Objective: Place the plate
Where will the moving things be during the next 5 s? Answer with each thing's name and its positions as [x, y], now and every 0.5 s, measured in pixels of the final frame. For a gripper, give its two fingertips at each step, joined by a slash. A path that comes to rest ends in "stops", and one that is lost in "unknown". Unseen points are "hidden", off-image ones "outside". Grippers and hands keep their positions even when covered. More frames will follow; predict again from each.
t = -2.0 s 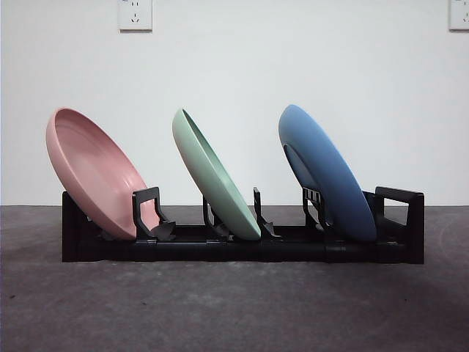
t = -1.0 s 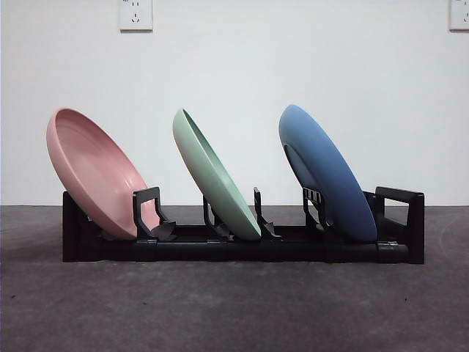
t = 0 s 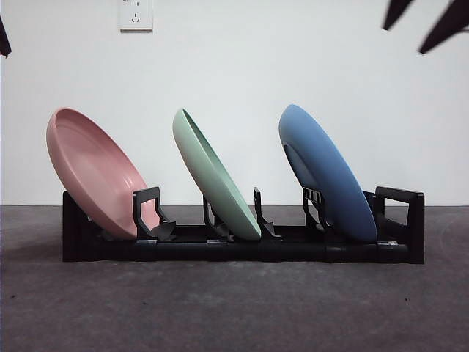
blue plate: [328, 173] [328, 173] [325, 162] [341, 67] [330, 79] [198, 157] [222, 299] [218, 302] stops
pink plate: [102, 174] [102, 174] [102, 174] [102, 174] [102, 174] [102, 174] [102, 174] [102, 174] [102, 174] [102, 174] [93, 142]
left gripper: [4, 55]/[9, 53] [5, 55]/[10, 53] [5, 55]/[10, 53] [4, 55]/[10, 53] [4, 55]/[10, 53] [4, 55]/[10, 53] outside [6, 54]/[14, 51] [19, 74]/[68, 54] [45, 118]/[84, 115] [38, 91]/[55, 94]
right gripper: [385, 29]/[421, 52] [303, 87]/[334, 99] [282, 105]/[301, 103] [302, 5]/[311, 3] [303, 47]/[311, 38] [185, 171]/[196, 151] [243, 343]/[242, 332] [110, 115]/[182, 124] [341, 51]/[382, 78] [364, 62]/[405, 86] [365, 63]/[406, 86]

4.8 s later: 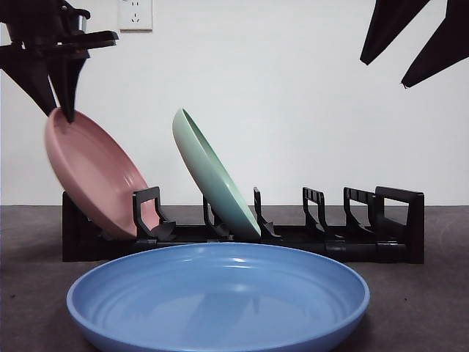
pink plate: [101, 174] [83, 104] [59, 59] [35, 85] [60, 178] [133, 234] [189, 270] [210, 290] [215, 291] stops
left gripper: [51, 117]/[70, 122] [23, 60]/[36, 60] [4, 24]/[15, 21] outside outside [31, 221]/[48, 216] [51, 248]/[69, 245] [47, 265]/[106, 243] outside outside outside
right gripper: [364, 62]/[405, 86] [367, 65]/[407, 87] [369, 66]/[407, 87] [369, 66]/[407, 87] [369, 66]/[407, 87] [369, 66]/[407, 87] [374, 70]/[412, 90] [377, 72]/[414, 92] [337, 52]/[376, 76] [236, 51]/[274, 76] [173, 93]/[211, 113]

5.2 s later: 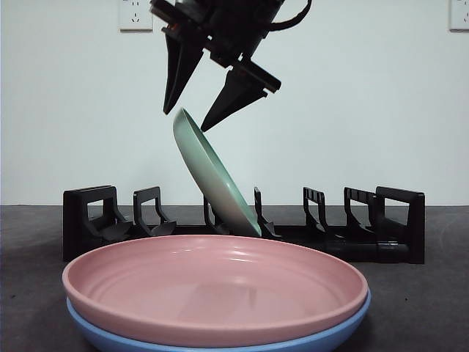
green plate: [215, 175] [216, 175] [204, 105] [186, 12] [235, 29] [248, 79] [233, 170] [209, 238] [195, 268] [210, 274] [215, 276]
right gripper: [166, 114]/[203, 131] [170, 133]/[193, 129] [166, 52]/[182, 46] outside outside outside [244, 178]/[246, 155] [210, 248]/[214, 225] [219, 222]/[230, 205] [321, 102]/[346, 98] [379, 62]/[392, 65]

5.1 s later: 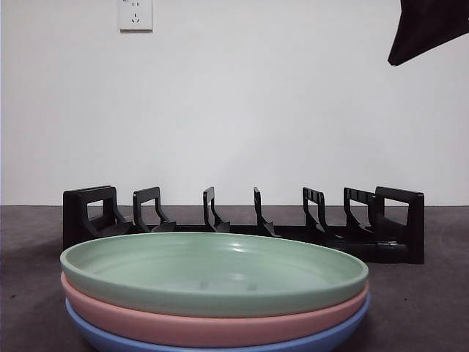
right gripper: [390, 62]/[396, 65] [385, 59]/[391, 62] [384, 56]/[389, 59] [393, 51]/[398, 54] [407, 45]/[412, 47] outside outside outside outside outside outside

